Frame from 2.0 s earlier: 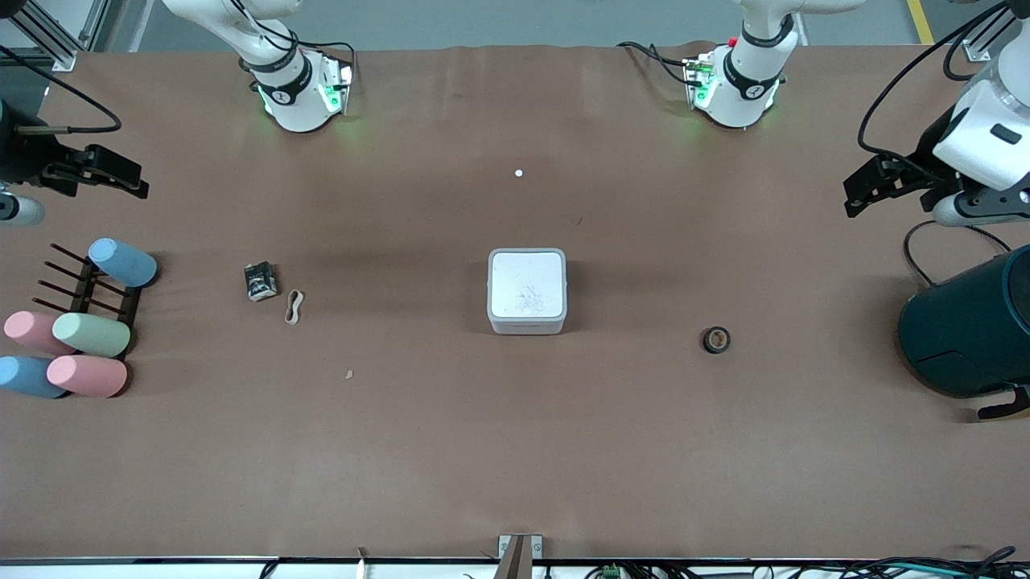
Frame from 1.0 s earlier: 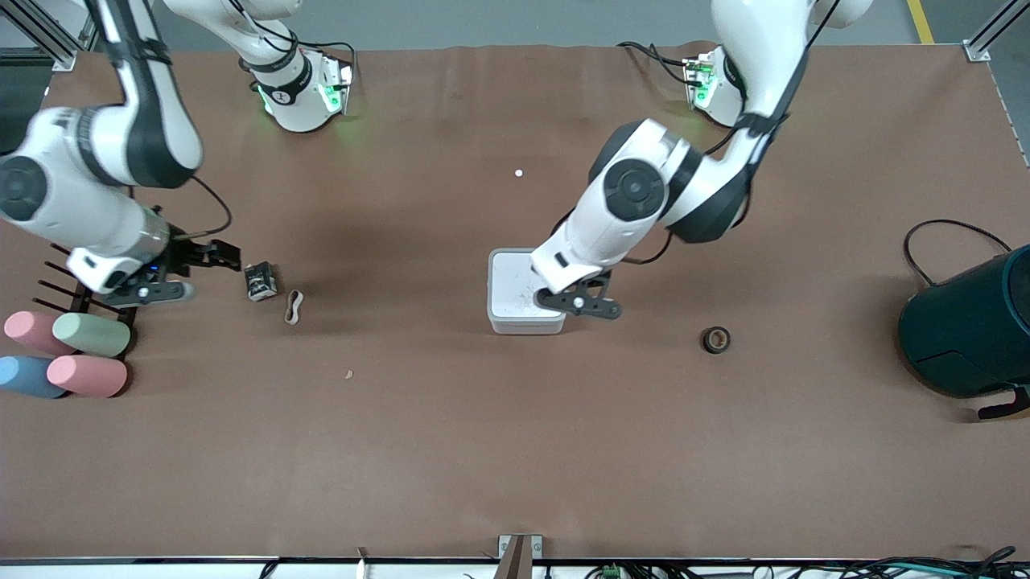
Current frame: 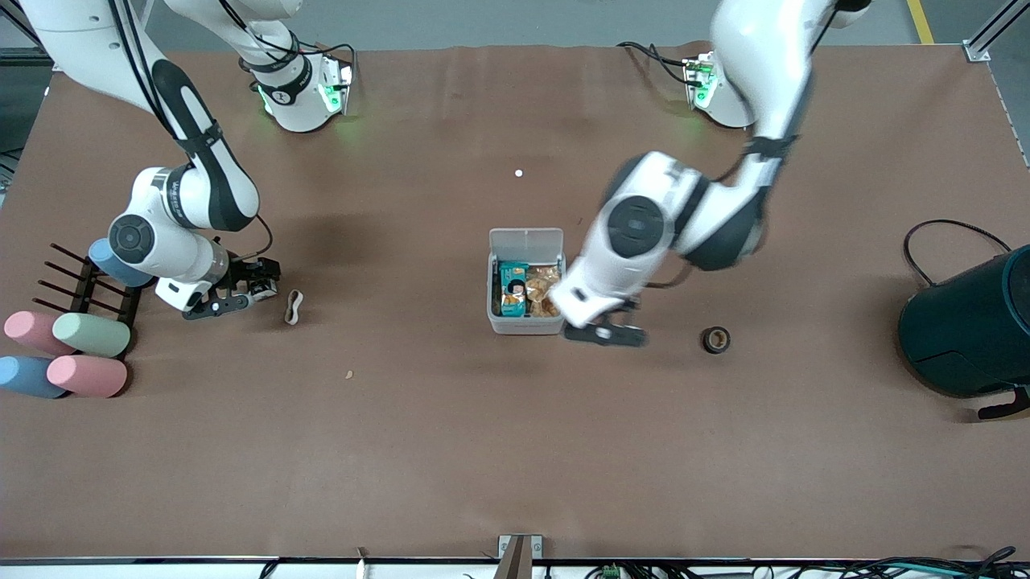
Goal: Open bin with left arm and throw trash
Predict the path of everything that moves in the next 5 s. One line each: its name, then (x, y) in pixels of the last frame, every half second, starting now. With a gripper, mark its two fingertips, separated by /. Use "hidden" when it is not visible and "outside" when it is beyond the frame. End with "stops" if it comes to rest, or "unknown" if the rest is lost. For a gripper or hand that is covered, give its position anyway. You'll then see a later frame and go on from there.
small black packet: (261, 281) (261, 281) (260, 290) (345, 295) (489, 297) (515, 291) (513, 294) stops
robot's left gripper: (588, 310)/(589, 310) (695, 339)/(714, 343) (692, 330)/(734, 342) (695, 328)/(728, 337) (710, 340)/(730, 346) (677, 327)/(698, 333) (617, 295)/(638, 296) (592, 277)/(613, 277) (567, 262)/(588, 261) (543, 264)/(564, 263) (532, 263)/(570, 261)
robot's right gripper: (236, 286)/(275, 277) (248, 279)/(273, 274) (256, 284)/(270, 281) (327, 287)/(343, 288) (494, 295)/(509, 298) (511, 282)/(526, 284) (499, 284)/(529, 287) (461, 298)/(504, 306) (314, 307)/(354, 323) (278, 298)/(316, 304) (280, 292)/(319, 294)

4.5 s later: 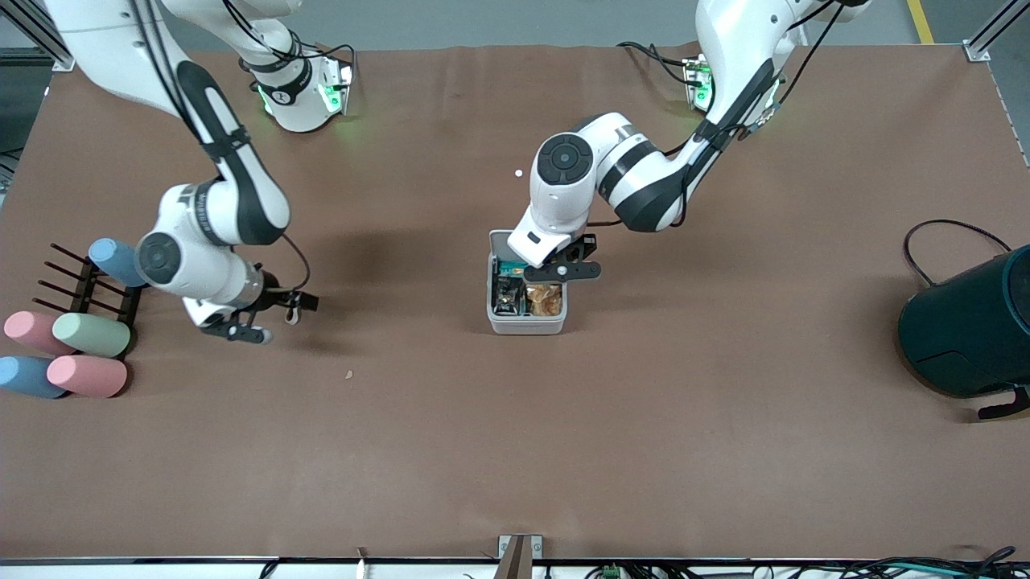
white rubber band: (294, 306) (294, 306) (314, 306) (367, 306) (419, 306) (512, 292) (530, 291) stops
robot's left gripper: (544, 264)/(565, 263) (533, 263)/(570, 261) (576, 297)/(624, 287) (684, 301)/(741, 291) (843, 231)/(908, 227) (873, 216)/(938, 217) (884, 214)/(955, 214) (888, 218)/(959, 217) stops
robot's right gripper: (276, 299)/(315, 306) (280, 291)/(319, 293) (289, 305)/(311, 306) (292, 318)/(294, 318) (380, 325)/(383, 325) (516, 286)/(518, 287) (534, 287)/(537, 288) (520, 289)/(542, 294) (494, 278)/(539, 289) (424, 272)/(471, 289) (187, 209)/(242, 220)

